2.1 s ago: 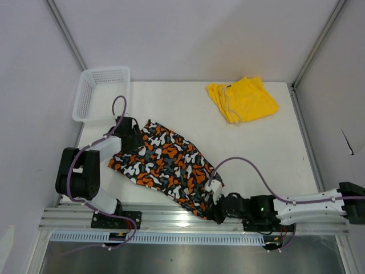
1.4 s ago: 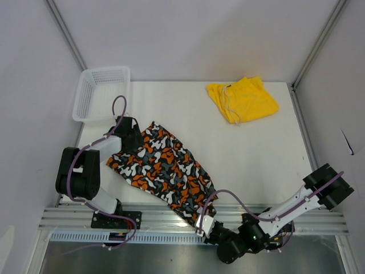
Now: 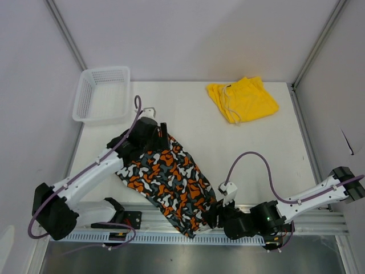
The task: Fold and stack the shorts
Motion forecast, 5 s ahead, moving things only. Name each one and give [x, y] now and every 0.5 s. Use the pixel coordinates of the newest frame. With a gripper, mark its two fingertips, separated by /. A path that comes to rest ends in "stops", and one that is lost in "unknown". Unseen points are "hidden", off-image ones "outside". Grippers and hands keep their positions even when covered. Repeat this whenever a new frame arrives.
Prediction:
orange camouflage shorts: [163, 175] [163, 175] [163, 175] [163, 175] [163, 175] [162, 174] [161, 171] [161, 169] stops
robot's left gripper: [150, 143]/[168, 142] [177, 187]/[194, 199] [185, 201]/[202, 215] [188, 205]/[205, 220] [186, 207]/[202, 220] [186, 208]/[192, 214] [182, 206]/[187, 209] [186, 199]/[195, 205] [190, 189]/[205, 198] [183, 178]/[200, 185] [179, 173]/[195, 178]
robot's right gripper: [202, 214]/[211, 208] [206, 206]/[218, 205] [213, 211]/[218, 211] [208, 211]/[214, 211] [208, 213]/[210, 213] [209, 211]/[209, 210] [213, 197]/[213, 197] [217, 181]/[217, 181] [215, 164]/[223, 167] [215, 161]/[225, 165] [211, 165]/[216, 167]

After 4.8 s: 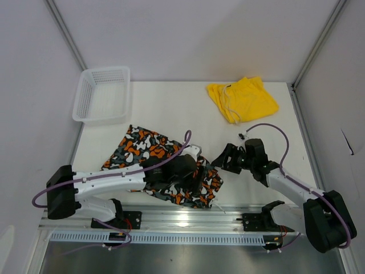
orange camouflage shorts: [160, 168] [160, 168] [163, 170] [164, 173] [166, 174] [166, 174] [165, 173] [158, 166] [151, 155] [150, 153] [149, 152]
robot's left gripper: [184, 177]/[201, 185] [174, 176]/[190, 181] [166, 180]/[179, 184] [162, 180]/[176, 183] [161, 179]/[175, 182] [161, 179]/[175, 182] [161, 179]/[175, 183] [163, 173]/[177, 177] [185, 172]/[199, 180] [197, 170]/[210, 177] [195, 166]/[205, 171]
robot's right gripper: [212, 163]/[221, 167] [212, 167]/[212, 167] [214, 175]/[214, 175] [221, 188]/[221, 188] [222, 190]/[225, 191] [215, 193]/[223, 195] [216, 198]/[216, 198] [212, 174]/[212, 174] [206, 155]/[206, 155] [204, 149]/[204, 149] [203, 150]/[203, 150]

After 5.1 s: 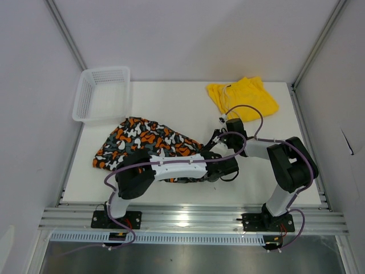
robot's left gripper: [195, 167]/[204, 171] [196, 178]/[197, 178] [186, 186]/[186, 186] [179, 165]/[194, 170] [179, 147]/[195, 151] [178, 135]/[193, 136] [181, 139]/[196, 140] [181, 141]/[197, 140] [187, 139]/[202, 135] [189, 145]/[201, 140] [197, 145]/[197, 144]

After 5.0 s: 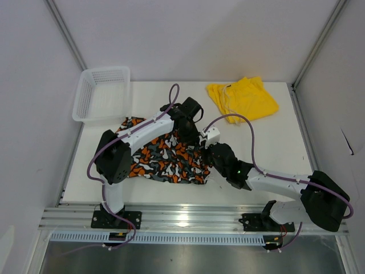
orange camouflage shorts: [152, 152] [153, 152] [153, 152] [155, 154] [156, 155] [156, 157] [157, 159] [157, 162] stops
robot's left gripper: [196, 145]/[198, 144] [196, 143]/[196, 143] [198, 146]/[198, 146] [205, 152]/[205, 152] [206, 156]/[206, 156] [207, 161]/[207, 161] [207, 163]/[207, 163] [206, 166]/[206, 166] [206, 164]/[206, 164] [207, 159]/[207, 159] [207, 157]/[207, 157]
robot's right gripper: [200, 146]/[200, 146] [204, 145]/[217, 140] [198, 169]/[206, 166] [194, 171]/[204, 168] [191, 176]/[200, 174] [192, 184]/[194, 183] [192, 195]/[196, 191] [194, 203]/[195, 202] [198, 199]/[199, 198] [197, 190]/[207, 186] [218, 178]/[227, 180]

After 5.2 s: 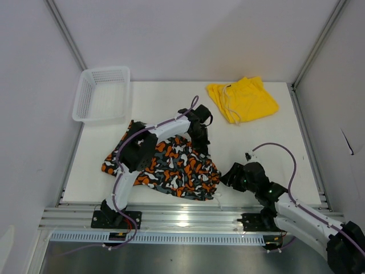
robot's left gripper: [208, 156]/[208, 156] [208, 155]/[208, 155] [208, 157]/[208, 157] [207, 160]/[207, 160] [210, 158]/[210, 158] [210, 156]/[210, 156] [211, 156]/[213, 155] [208, 156]/[220, 153] [193, 141]/[207, 140] [184, 164]/[199, 170] [192, 166]/[208, 173]
robot's right gripper: [221, 179]/[228, 182] [217, 174]/[221, 175] [217, 168]/[217, 168] [212, 158]/[212, 158] [211, 155]/[218, 158] [209, 157]/[215, 160] [207, 156]/[213, 159] [210, 158]/[211, 159] [207, 159]/[209, 160] [201, 154]/[202, 155] [206, 159]/[207, 160]

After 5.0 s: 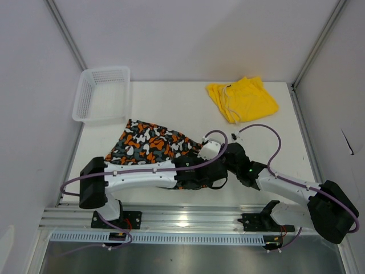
orange camouflage shorts: [159, 156] [159, 156] [159, 156] [159, 156] [160, 155] [163, 153] [165, 152] [165, 152] [165, 152] [168, 152] [177, 151]
robot's left gripper: [192, 166]/[208, 173] [191, 167]/[206, 173] [192, 169]/[207, 174] [194, 173]/[203, 175] [200, 183]/[203, 185] [205, 185]/[213, 190] [177, 163]/[189, 165] [186, 169]/[196, 172] [200, 168]/[210, 171] [194, 163]/[204, 165] [144, 159]/[154, 156]
robot's right gripper: [206, 159]/[207, 160] [206, 159]/[207, 160] [204, 158]/[205, 159] [206, 157]/[207, 158] [208, 156]/[210, 157] [217, 151]/[218, 152] [211, 148]/[220, 155] [211, 154]/[220, 161] [210, 156]/[218, 162] [216, 161]/[217, 161] [226, 158]/[226, 159]

